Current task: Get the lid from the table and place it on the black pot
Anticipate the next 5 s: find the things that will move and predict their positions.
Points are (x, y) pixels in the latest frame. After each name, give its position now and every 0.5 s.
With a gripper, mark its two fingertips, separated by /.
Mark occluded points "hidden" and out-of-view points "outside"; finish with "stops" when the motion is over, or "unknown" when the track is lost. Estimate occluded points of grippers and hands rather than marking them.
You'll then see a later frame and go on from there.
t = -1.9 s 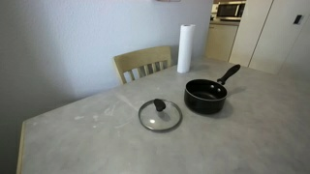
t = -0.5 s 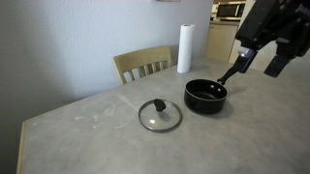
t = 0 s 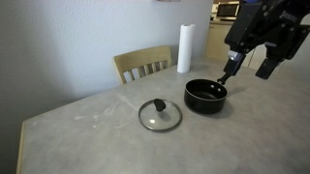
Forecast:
black two-finger gripper: (229, 73)/(261, 77) (226, 83)/(254, 84) (203, 86)/(226, 79) (185, 101)/(206, 91) (183, 99)/(205, 88) (172, 99)/(197, 91) (157, 100)/(180, 94) (149, 104)/(171, 97) (149, 110)/(170, 103) (152, 112)/(167, 106) (155, 113)/(163, 110)

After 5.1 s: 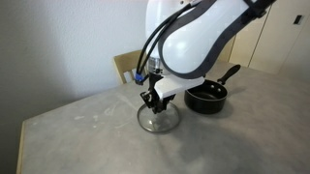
glass lid with black knob: (158, 116) (170, 96) (181, 77) (191, 73) (199, 79) (207, 86) (207, 88) (208, 89) stops
black two-finger gripper: (156, 113)/(162, 111) (166, 93)/(172, 91) (177, 74)/(182, 71) (186, 71)/(191, 68) (195, 78)/(199, 77) (203, 86)/(208, 85) (203, 86)/(211, 86) (202, 86)/(214, 87) (200, 82)/(218, 83) (200, 66)/(226, 65) (200, 57)/(226, 55)

